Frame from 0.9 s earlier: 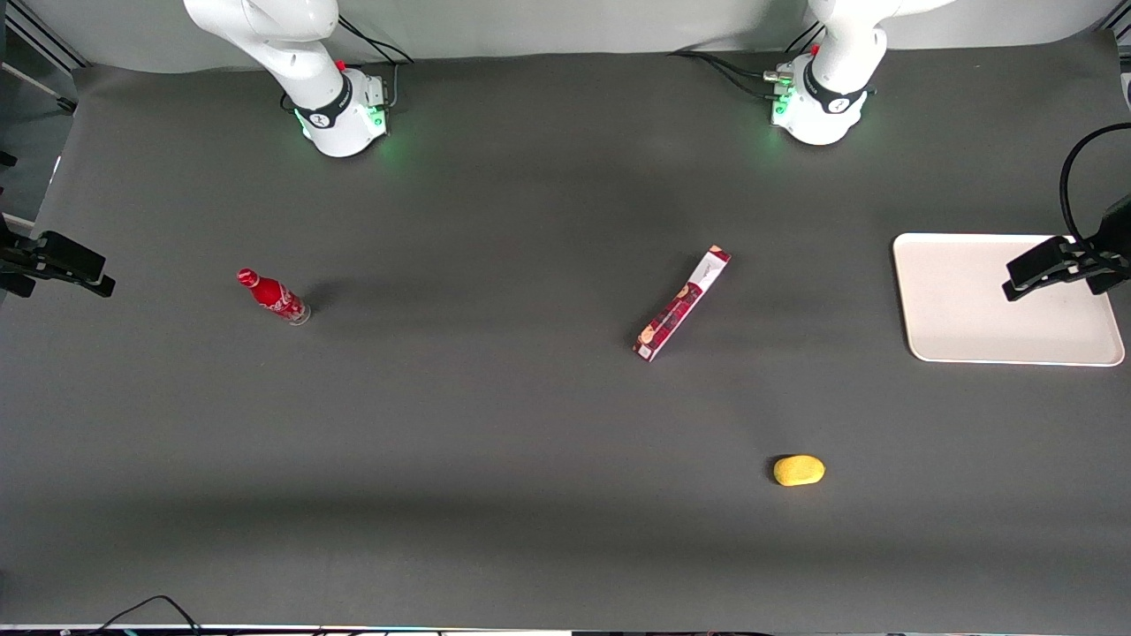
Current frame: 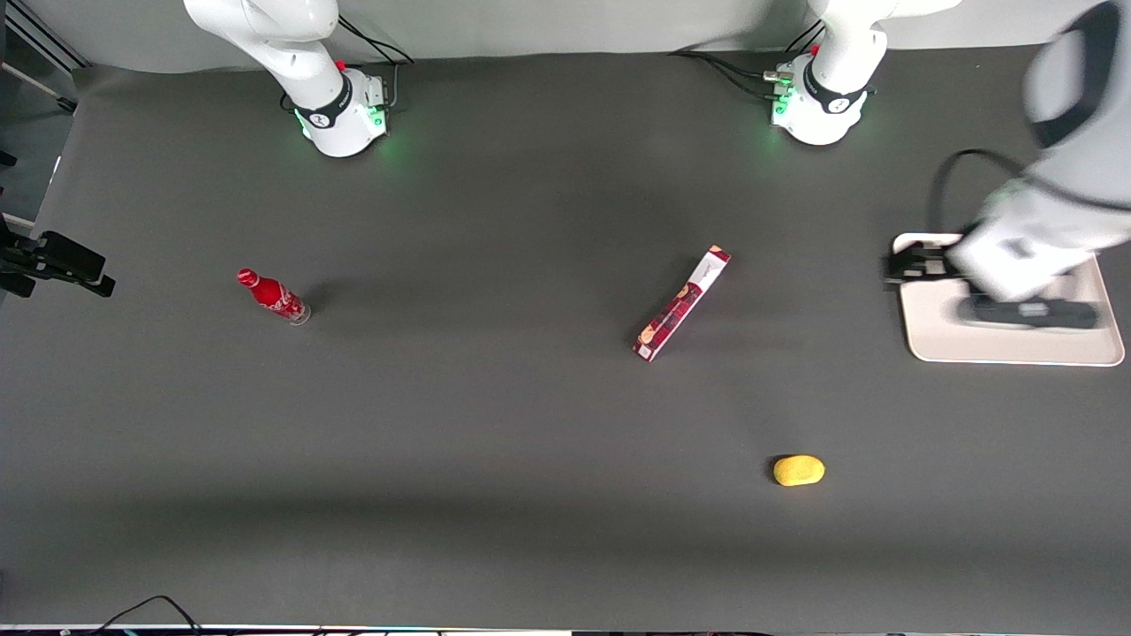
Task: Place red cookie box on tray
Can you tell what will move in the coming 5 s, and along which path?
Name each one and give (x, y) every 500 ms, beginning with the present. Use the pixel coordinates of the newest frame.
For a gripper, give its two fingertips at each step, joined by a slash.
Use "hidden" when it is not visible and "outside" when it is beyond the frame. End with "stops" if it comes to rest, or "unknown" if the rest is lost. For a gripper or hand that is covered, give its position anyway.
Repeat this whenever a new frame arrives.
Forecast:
red cookie box: (682, 304) (682, 304) (682, 304) (682, 304) (682, 304) (682, 304) (680, 302) (690, 309) (711, 315) (798, 295) (977, 283)
gripper: (894, 284)/(964, 288) (724, 264)/(779, 285) (682, 269)/(728, 293) (656, 279)/(696, 304) (660, 287)/(699, 314) (662, 293)/(698, 317) (671, 301)/(684, 310) (678, 307)/(684, 311) (704, 314)/(710, 316) (784, 304)/(791, 305) (1005, 290)/(1013, 289)

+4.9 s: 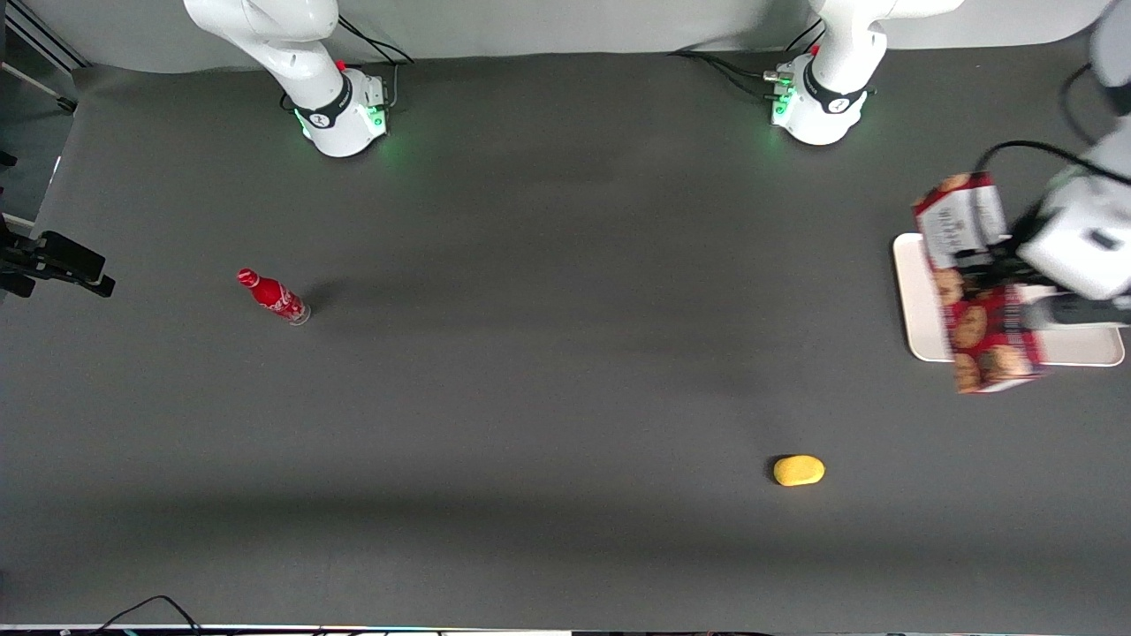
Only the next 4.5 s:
red cookie box: (977, 283) hidden hidden (1128, 267) (1120, 282) (1112, 294) stops
gripper: (970, 291)/(978, 291) outside outside outside (1114, 294)/(1120, 294) (1105, 298)/(1110, 298) (1095, 300)/(1115, 300) (1116, 300)/outside outside (1054, 288)/(1129, 283)

